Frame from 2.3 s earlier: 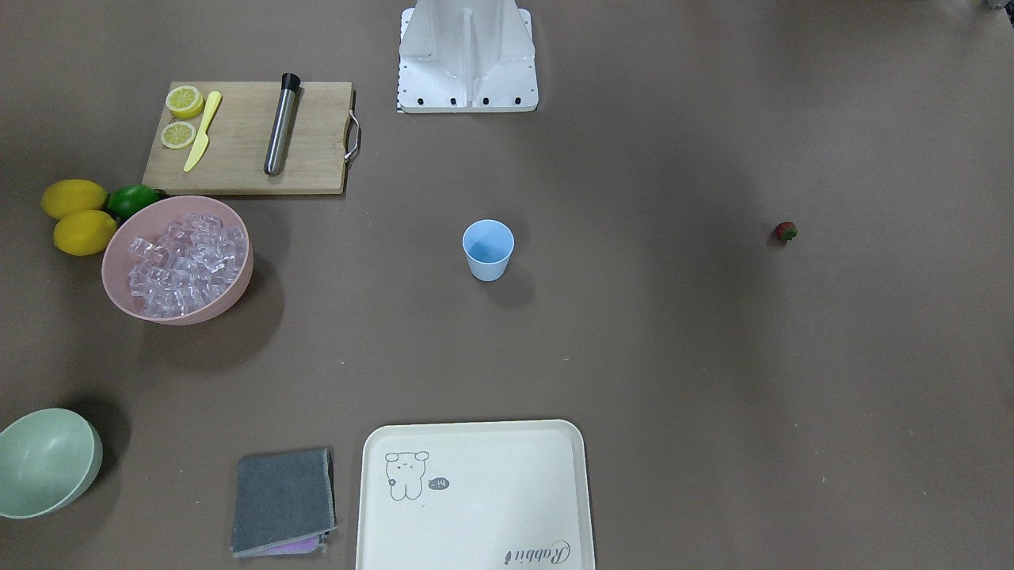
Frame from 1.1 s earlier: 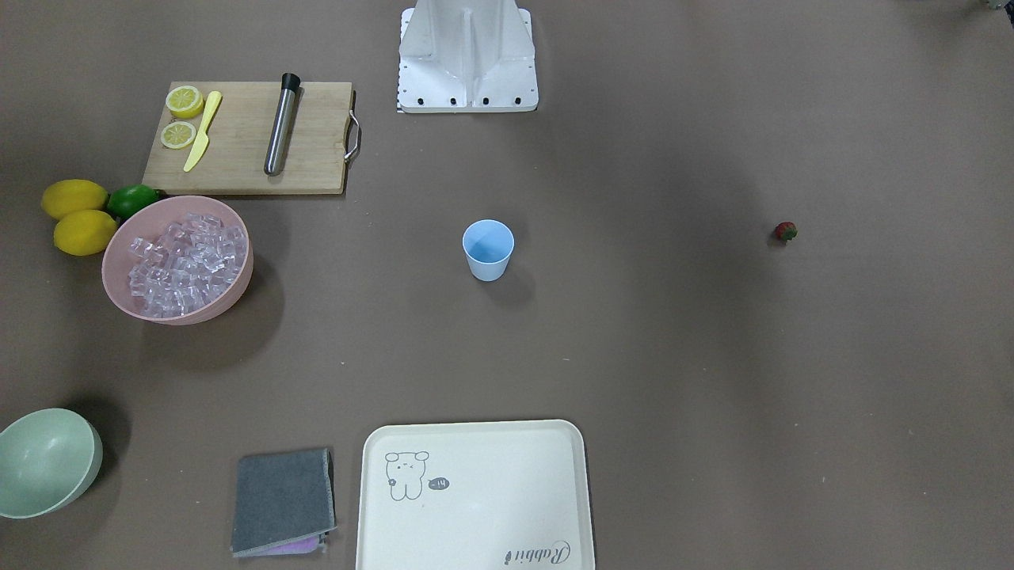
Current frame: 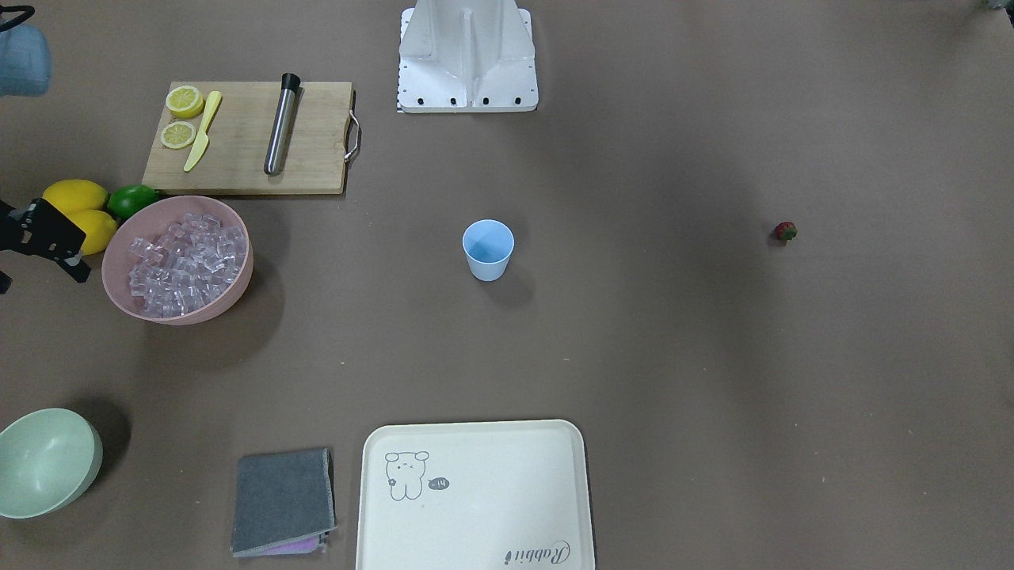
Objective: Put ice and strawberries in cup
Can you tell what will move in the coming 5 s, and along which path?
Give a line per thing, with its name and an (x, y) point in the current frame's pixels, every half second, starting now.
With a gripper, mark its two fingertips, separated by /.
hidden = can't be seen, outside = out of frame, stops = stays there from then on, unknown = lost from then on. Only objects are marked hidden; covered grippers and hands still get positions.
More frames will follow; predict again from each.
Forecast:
pink bowl of ice: (177, 260) (177, 260) (177, 260) (177, 260) (177, 260) (177, 260) (177, 261) (176, 262) (169, 268) (158, 277) (154, 280)
clear ice cube: (181, 295) (181, 295) (181, 295) (181, 295) (181, 295) (181, 295) (180, 297) (179, 298) (173, 304) (163, 311) (158, 314)
robot's left gripper: outside outside outside outside outside outside/(945, 303) (930, 296)/(866, 284) (893, 282)/(834, 269) (850, 260)/(800, 246) (824, 255)/(782, 243) (815, 248)/(781, 237)
robot's right gripper: (80, 277)/(5, 288) (151, 277)/(87, 280) (184, 282)/(123, 281) (195, 290)/(134, 286) (197, 294)/(136, 290) (197, 295)/(136, 291) (198, 297)/(136, 292) (203, 299)/(150, 296) (206, 304)/(163, 301) (183, 311)/(166, 310) (170, 316)/(154, 315)

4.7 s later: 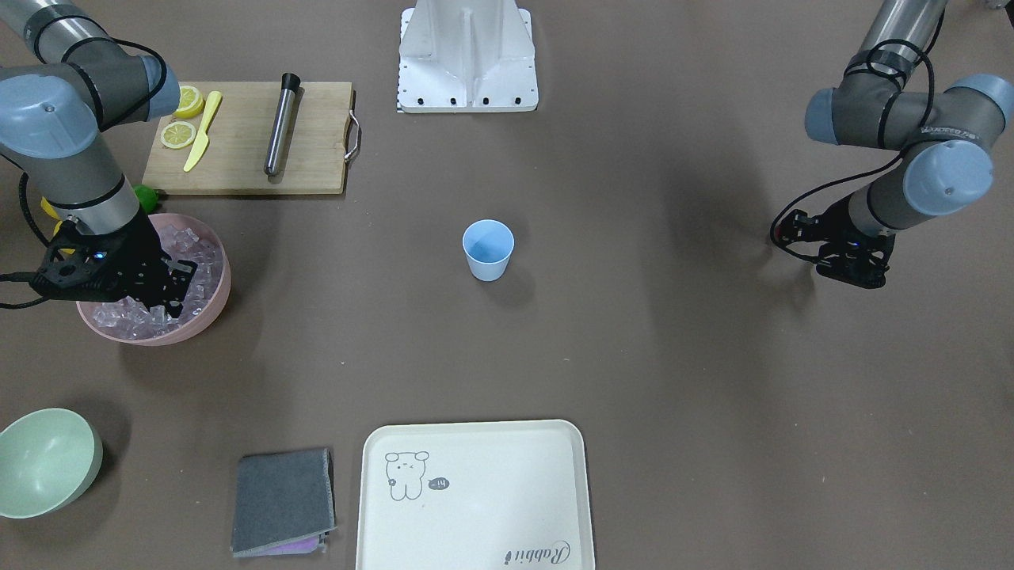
clear ice cube: (160, 314) (157, 315) (154, 316) (146, 320) (135, 323) (162, 319) (212, 311) (278, 293) (367, 261) (444, 235) (474, 232)
red strawberry: hidden hidden (784, 231) hidden hidden hidden hidden (772, 343) stops
robot's left gripper: (821, 254)/(782, 243) (814, 243)/(779, 232) (813, 234)/(783, 224) (803, 236)/(781, 230) (798, 239)/(784, 235) (822, 258)/(808, 255) (832, 289)/(818, 287) (844, 297)/(844, 297) (851, 300)/(851, 300) (852, 302)/(849, 302) (881, 304)/(826, 299)
robot's right gripper: (176, 314)/(160, 313) (169, 316)/(153, 315) (167, 317)/(151, 316) (163, 318)/(147, 317) (148, 324)/(131, 323) (156, 328)/(138, 328) (211, 319)/(193, 320) (312, 283)/(294, 287) (396, 251)/(379, 257) (455, 229)/(439, 236) (483, 225)/(469, 231)

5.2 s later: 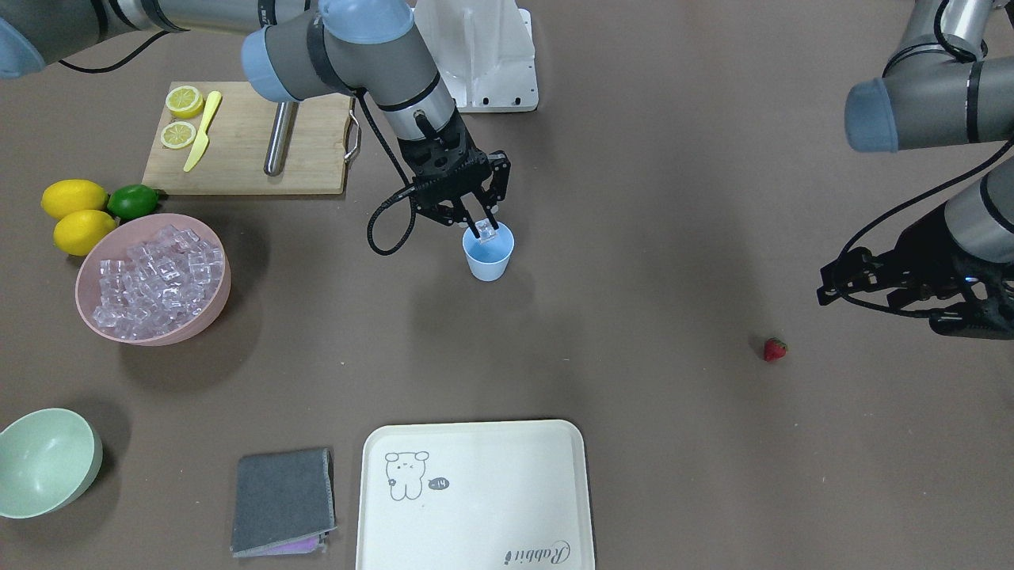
robot's left gripper: (888, 303)/(822, 298) (889, 304)/(825, 299) (891, 303)/(826, 299) (892, 300)/(828, 296) (891, 297)/(827, 292) (892, 296)/(826, 290) (887, 299)/(821, 292) (873, 299)/(807, 290) (883, 307)/(815, 297) (900, 313)/(829, 305) (913, 319)/(840, 311)
robot's right gripper: (493, 228)/(478, 234) (496, 234)/(482, 240) (498, 228)/(483, 236) (509, 214)/(459, 240) (441, 222)/(384, 255) (350, 230)/(288, 263) (256, 239)/(192, 270) (188, 251)/(122, 280) (170, 262)/(106, 288) (178, 260)/(121, 283) (188, 254)/(144, 273)

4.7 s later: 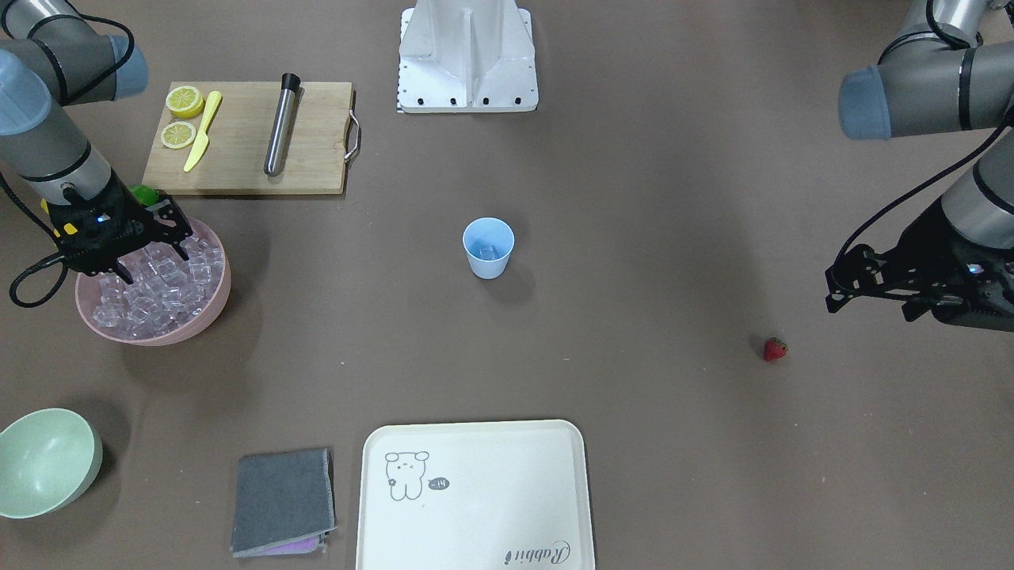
clear ice cube: (166, 269) (166, 269) (166, 269) (167, 274) (169, 282) (195, 283) (273, 269) (358, 243) (443, 214) (462, 221) (482, 228)
robot's left gripper: (903, 314)/(832, 306) (915, 319)/(842, 312) (914, 318)/(842, 312) (910, 318)/(838, 311) (907, 318)/(835, 311) (890, 317)/(819, 309) (893, 321)/(823, 313) (886, 319)/(816, 309) (871, 320)/(803, 308) stops
robot's right gripper: (183, 257)/(131, 279) (189, 253)/(146, 272) (188, 258)/(159, 271) (168, 266)/(149, 275) (157, 272)/(137, 282) (206, 278)/(184, 290) (298, 259)/(278, 271) (385, 235)/(367, 248) (449, 209)/(433, 222) (489, 217)/(474, 229) (490, 225)/(476, 236)

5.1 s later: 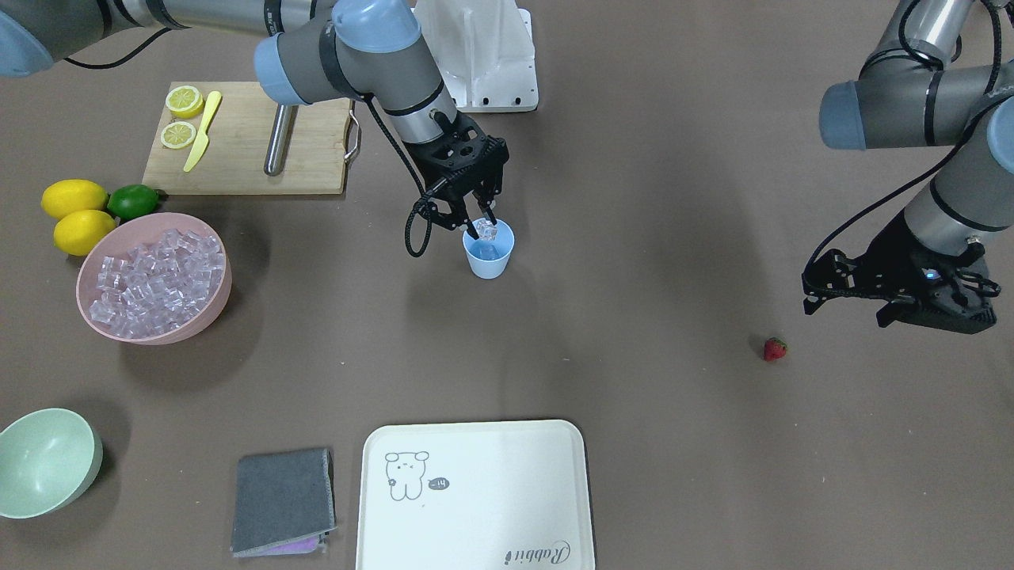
clear ice cube: (485, 230) (488, 240) (491, 250) stops
robot's left gripper: (879, 321)/(811, 309) (884, 319)/(817, 308) (882, 320)/(816, 307) (856, 323)/(791, 307) (818, 340)/(754, 318) (816, 361)/(757, 331) (813, 374)/(759, 340) (804, 374)/(755, 341) (791, 368)/(750, 340) (792, 365)/(758, 343) (792, 364)/(775, 352)
robot's right gripper: (490, 225)/(476, 236) (493, 219)/(478, 231) (493, 208)/(449, 244) (430, 216)/(378, 258) (302, 228)/(242, 274) (162, 228)/(93, 273) (99, 230)/(26, 274) (82, 232)/(5, 275) (70, 233)/outside (66, 238)/outside (64, 243)/outside

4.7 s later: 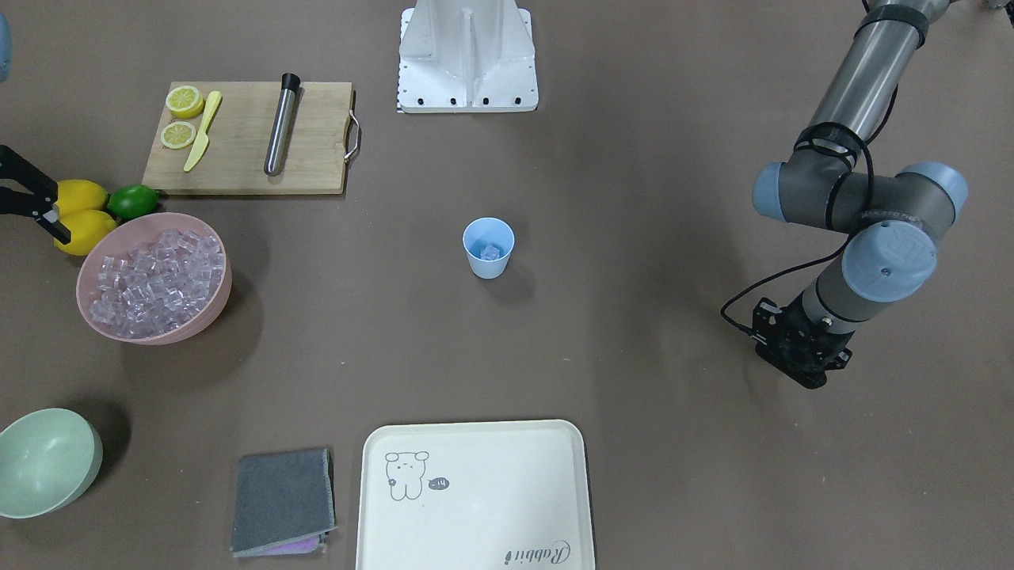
red strawberry: hidden hidden (753, 356) (707, 331) (619, 282) (535, 235) (497, 221) (490, 229) (483, 238) (481, 245) (480, 250)
robot's left gripper: (791, 364)/(763, 345) (795, 366)/(777, 355) (768, 365)/(750, 352) (687, 325)/(670, 310) (603, 275)/(588, 259) (541, 247)/(528, 231) (505, 233)/(492, 218) (499, 233)/(486, 218) (500, 244)/(475, 216) (519, 255)/(478, 213) (585, 289)/(540, 243)
robot's right gripper: (65, 240)/outside (64, 244)/outside (65, 254)/outside (68, 262)/outside (66, 270)/outside (62, 270)/outside (59, 269)/outside (59, 270)/outside (57, 271)/outside (32, 271)/outside outside

